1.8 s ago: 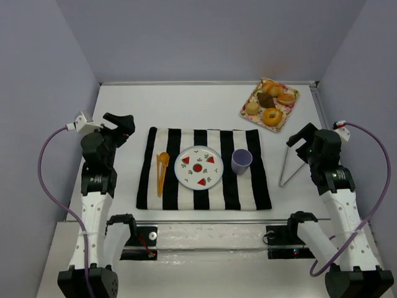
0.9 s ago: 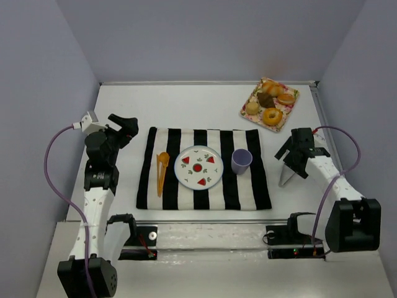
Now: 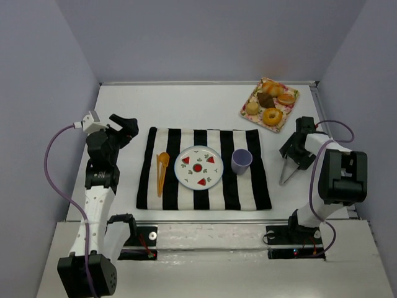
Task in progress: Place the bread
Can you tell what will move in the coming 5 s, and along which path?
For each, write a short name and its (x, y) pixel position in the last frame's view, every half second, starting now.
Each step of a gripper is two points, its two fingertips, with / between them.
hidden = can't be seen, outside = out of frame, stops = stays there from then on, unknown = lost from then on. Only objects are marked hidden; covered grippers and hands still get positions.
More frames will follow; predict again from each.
metal tongs: (293, 160) (296, 145) (291, 131) (285, 128) (283, 127) (286, 117) (253, 140) (229, 163) (226, 155) (242, 126) (268, 109)
golden bagel: (272, 117) (272, 117) (272, 117) (272, 117) (272, 116) (269, 103) (225, 129) (199, 161) (200, 165) stops
robot's right gripper: (285, 157)/(300, 168) (293, 149)/(299, 154) (285, 130)/(294, 136) (278, 129)/(287, 135) (278, 131)/(283, 134) (287, 115)/(292, 118) (237, 142)/(241, 141) (224, 169)/(228, 168) (222, 166)/(230, 163) (233, 130)/(241, 129) (279, 109)/(286, 108)

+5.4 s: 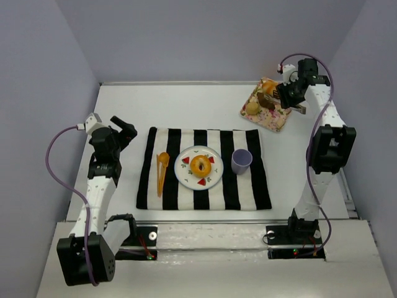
metal tongs: (283, 101) (280, 106) (275, 105) (273, 103) (277, 97) (260, 110) (215, 155) (206, 173) (207, 171) (218, 151) (255, 127)
brown croissant: (265, 101) (263, 100) (262, 100) (262, 101) (267, 89) (241, 95) (189, 146) (184, 171) stops
robot's right gripper: (282, 107)/(290, 103) (278, 115)/(286, 111) (273, 113)/(284, 112) (270, 108)/(279, 110) (274, 103)/(282, 106) (260, 103)/(269, 104) (202, 169)/(209, 164) (205, 180)/(213, 175) (205, 180)/(217, 172) (206, 161)/(215, 155) (267, 118)/(279, 121)

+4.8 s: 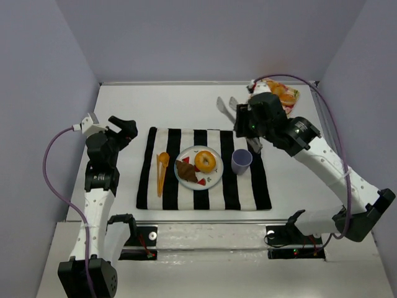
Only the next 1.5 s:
metal tongs: (239, 122) (285, 137) (290, 151) (289, 153)
robot's right gripper: (235, 126)/(247, 125) (289, 139)/(300, 144) (279, 152)/(296, 162) (294, 129)/(313, 142)

